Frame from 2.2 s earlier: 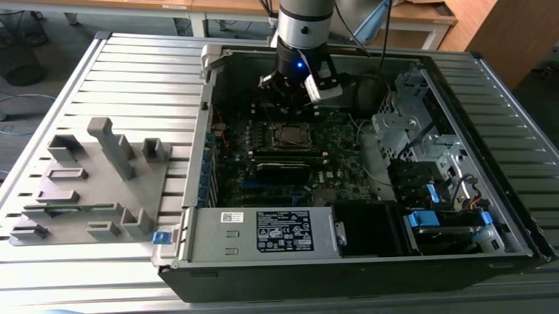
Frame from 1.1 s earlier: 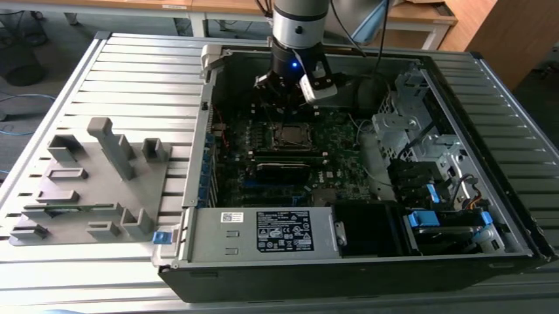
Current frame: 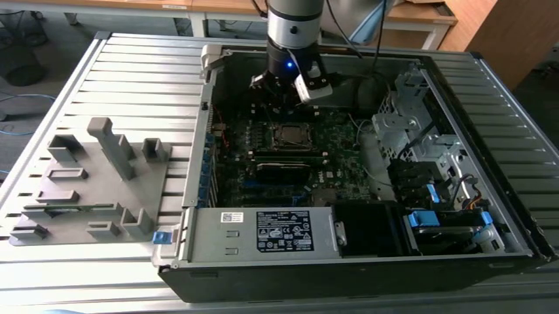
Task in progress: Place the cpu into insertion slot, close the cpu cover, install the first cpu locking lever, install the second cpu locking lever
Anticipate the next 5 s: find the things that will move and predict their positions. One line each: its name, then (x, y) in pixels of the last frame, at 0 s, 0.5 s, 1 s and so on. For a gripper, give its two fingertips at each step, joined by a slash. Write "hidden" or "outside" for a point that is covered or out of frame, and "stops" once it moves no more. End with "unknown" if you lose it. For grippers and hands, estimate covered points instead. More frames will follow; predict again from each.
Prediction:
gripper: (285, 121)/(285, 121) (281, 121)/(281, 121) (278, 121)/(278, 121) (278, 121)/(278, 121) (278, 121)/(278, 121) (277, 121)/(276, 121) (274, 121)/(274, 121) (271, 121)/(271, 121) (268, 121)/(267, 121) (264, 121)/(264, 121) (262, 121)/(261, 121)

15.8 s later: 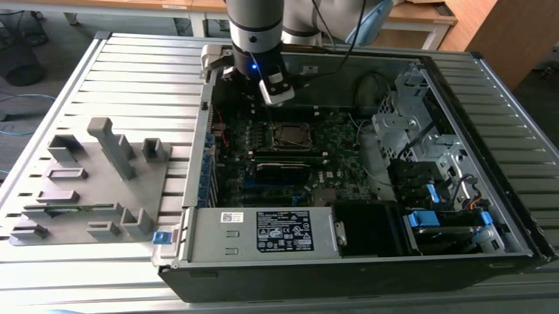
metal CPU locking lever: (269, 110) (273, 111) (277, 112) (282, 113) (286, 115) stops
gripper: (261, 105)/(261, 105) (265, 105)/(265, 105) (269, 105)/(268, 105) (273, 105)/(273, 105) (277, 106)/(276, 106) stops

